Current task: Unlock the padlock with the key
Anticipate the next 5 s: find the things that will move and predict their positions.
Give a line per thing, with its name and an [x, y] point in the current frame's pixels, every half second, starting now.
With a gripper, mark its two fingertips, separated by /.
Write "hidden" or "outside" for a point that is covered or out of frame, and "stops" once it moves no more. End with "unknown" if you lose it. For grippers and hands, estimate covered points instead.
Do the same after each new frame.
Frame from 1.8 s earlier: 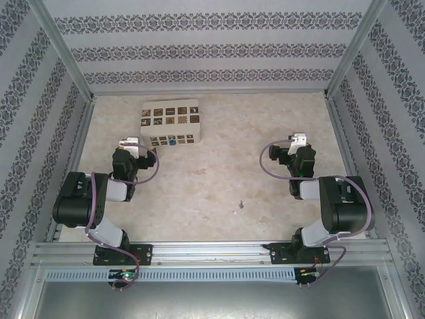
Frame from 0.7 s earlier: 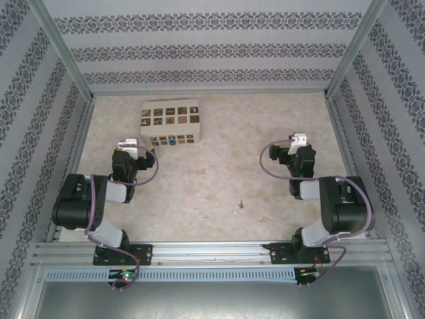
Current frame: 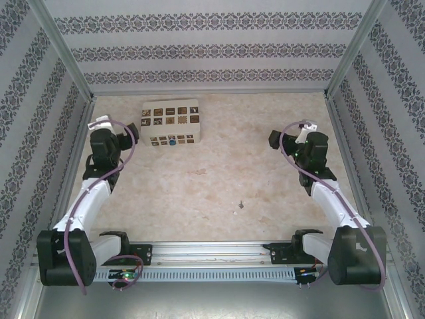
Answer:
beige box with picture tiles: [171, 122] [171, 122] [171, 122] [171, 122] [171, 122] [184, 130] [201, 140] [217, 150] [223, 154] stops
small blue padlock: [172, 141] [172, 141] [172, 141] [172, 141] [172, 141] [183, 150] [197, 160] [211, 170] [216, 173] stops
robot's left gripper: [106, 133]/[129, 126] [123, 131]/[137, 119] [133, 121]/[144, 112] [140, 122]/[148, 114] [144, 123]/[150, 115] [157, 127]/[164, 120] [181, 136]/[189, 131] [194, 140]/[204, 135] [191, 132]/[204, 129] [174, 144]/[189, 142] [169, 144]/[185, 141]
robot's right gripper: [274, 132]/[294, 137] [234, 135]/[249, 143] [204, 123]/[219, 131] [191, 112]/[206, 120] [186, 114]/[199, 121] [198, 124]/[211, 131] [222, 139]/[235, 147] [233, 153]/[248, 160] [249, 160]/[266, 162] [247, 197]/[257, 197] [243, 207]/[250, 206]

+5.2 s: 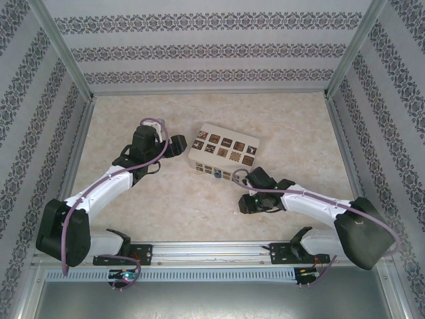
small metal key: hidden hidden hidden [241, 205] hidden hidden hidden hidden [230, 156] [226, 150] [226, 147]
robot's left gripper: [167, 143]/[184, 140] [166, 143]/[183, 140] [165, 143]/[182, 140] [164, 142]/[181, 139] [164, 142]/[181, 139] [164, 143]/[181, 140] [164, 143]/[181, 139] [174, 135]/[188, 134] [205, 120]/[210, 125] [219, 129]/[221, 135] [227, 137]/[229, 142]
robot's right gripper: [242, 208]/[248, 207] [243, 207]/[248, 206] [240, 201]/[244, 201] [238, 199]/[242, 199] [240, 203]/[245, 202] [240, 206]/[245, 205] [243, 205]/[243, 205] [237, 182]/[237, 182] [231, 157]/[231, 157] [227, 151]/[227, 151] [227, 147]/[227, 147]

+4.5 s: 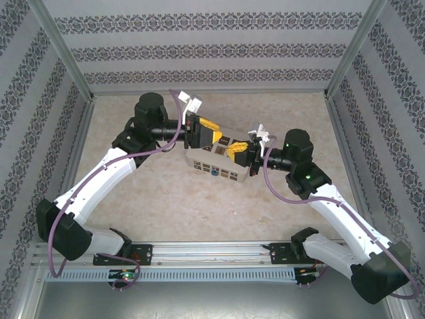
robot's left gripper: [219, 129]/[221, 135] [227, 137]/[229, 142] [227, 139]/[229, 142] [228, 139]/[228, 139] [226, 138]/[226, 138] stops
robot's right gripper: [227, 151]/[227, 151] [227, 147]/[227, 147] [227, 145]/[227, 145] [226, 145]/[227, 143] [230, 149]/[233, 142] [225, 148]/[226, 145] [224, 148]/[224, 148] [225, 150]/[226, 146] [224, 150]/[225, 147] [225, 150]/[228, 145] [229, 157]/[231, 152]

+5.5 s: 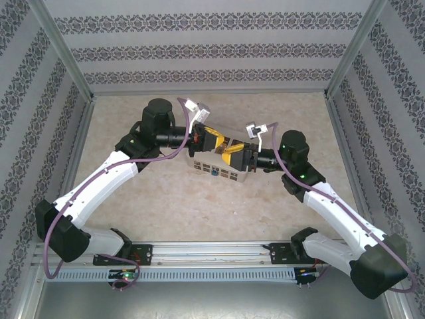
small metal key: [224, 142] [224, 144] [223, 145] [221, 146] [223, 152] [226, 155] [228, 156] [227, 158] [224, 161] stops
robot's left gripper: [223, 139]/[223, 139] [223, 139]/[223, 139] [222, 140]/[222, 140] [222, 140]/[222, 140] [218, 136]/[223, 143] [188, 135]/[204, 144] [187, 157]/[201, 160] [199, 169]/[209, 170] stops
robot's right gripper: [222, 156]/[224, 152] [224, 153]/[226, 149] [221, 152]/[222, 149] [223, 150]/[223, 150] [225, 153]/[225, 153] [228, 160]/[228, 160] [233, 158]/[233, 158] [232, 163]/[232, 163] [226, 167]/[226, 167] stops

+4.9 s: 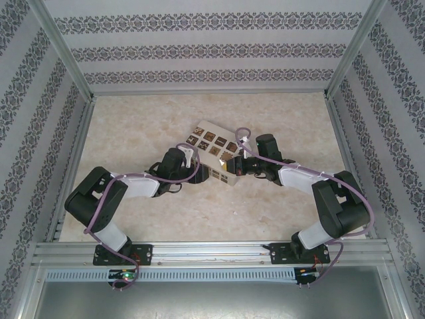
small metal key: [221, 162] [221, 162] [221, 162] [221, 162] [222, 163] [225, 160] [229, 162] [228, 173] [228, 181] [227, 177] [226, 174]
robot's left gripper: [199, 170]/[208, 172] [201, 171]/[210, 172] [204, 171]/[211, 172] [206, 172]/[213, 173] [208, 172]/[213, 172] [209, 171]/[212, 171] [212, 170]/[215, 169] [218, 167]/[221, 166] stops
robot's right gripper: [223, 167]/[223, 167] [223, 167]/[223, 167] [223, 167]/[223, 167] [223, 167]/[223, 167] [224, 167]/[224, 167] [225, 163]/[225, 163] [231, 177]/[231, 177] [229, 193]/[229, 193] [228, 184]/[228, 184] [227, 177]/[227, 177] [226, 175]/[226, 175]

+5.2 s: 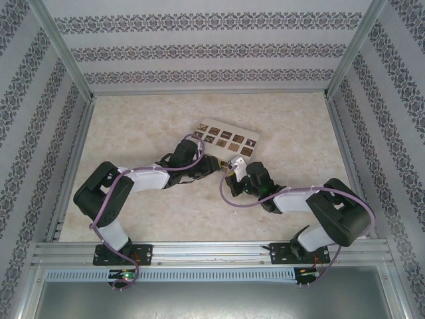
beige box with picture tiles: [224, 148] [223, 147] [222, 146] [221, 144] [218, 142] stops
small metal key: [225, 172] [224, 171] [224, 169] [223, 167] [220, 163] [218, 162] [218, 165] [218, 167] [218, 169] stops
robot's left gripper: [217, 168]/[220, 166] [216, 168]/[219, 166] [216, 167]/[219, 166] [216, 166]/[219, 164] [214, 162]/[217, 160] [212, 161]/[215, 159] [212, 166]/[215, 164] [208, 168]/[214, 165] [189, 161]/[196, 157] [185, 166]/[191, 161] [185, 166]/[191, 161]
robot's right gripper: [226, 175]/[226, 175] [226, 174]/[226, 174] [226, 173]/[226, 173] [224, 171]/[224, 171] [219, 165]/[219, 165] [217, 165]/[217, 165] [218, 171]/[218, 171] [219, 172]/[219, 172] stops

